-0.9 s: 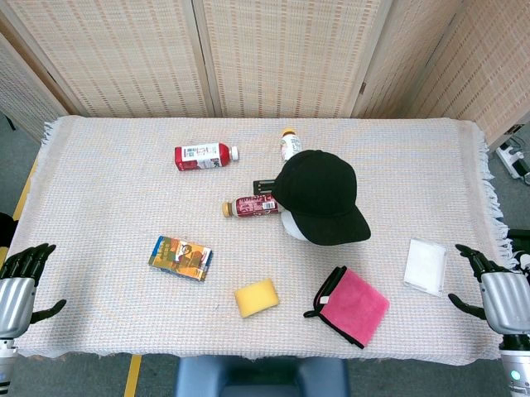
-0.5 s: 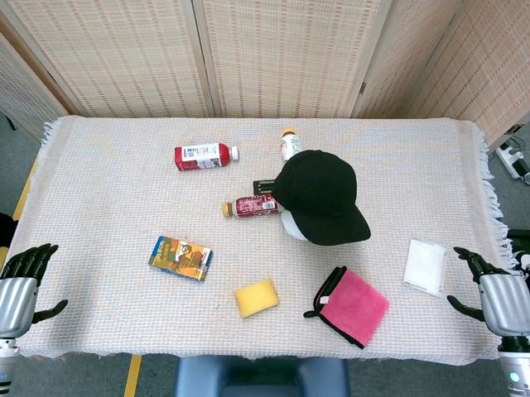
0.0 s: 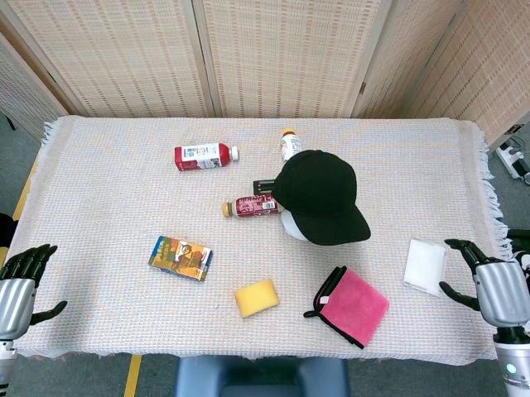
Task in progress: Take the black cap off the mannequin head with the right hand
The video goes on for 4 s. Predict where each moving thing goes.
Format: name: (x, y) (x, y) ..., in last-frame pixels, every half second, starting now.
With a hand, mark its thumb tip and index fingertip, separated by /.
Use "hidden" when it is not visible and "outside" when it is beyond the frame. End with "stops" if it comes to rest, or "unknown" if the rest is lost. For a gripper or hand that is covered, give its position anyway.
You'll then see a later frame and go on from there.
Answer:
black cap: (320, 197) (320, 197) (319, 198) (321, 192) (323, 179) (324, 156) (371, 130) (397, 170) (388, 191)
left robot hand: (66, 302)/(57, 246) (65, 304)/(55, 247) (61, 305)/(51, 250) (61, 306)/(51, 252) (64, 306)/(55, 251) (66, 304)/(57, 250) (69, 303)/(61, 249) (73, 304)/(65, 250) (76, 305)/(69, 250)
right robot hand: (440, 283)/(445, 241) (382, 258)/(380, 219) (340, 246)/(343, 214) (342, 236)/(346, 207) (347, 217)/(352, 192) (343, 187)/(352, 165) (381, 163)/(389, 140) (412, 189)/(416, 166) (393, 214)/(393, 192)

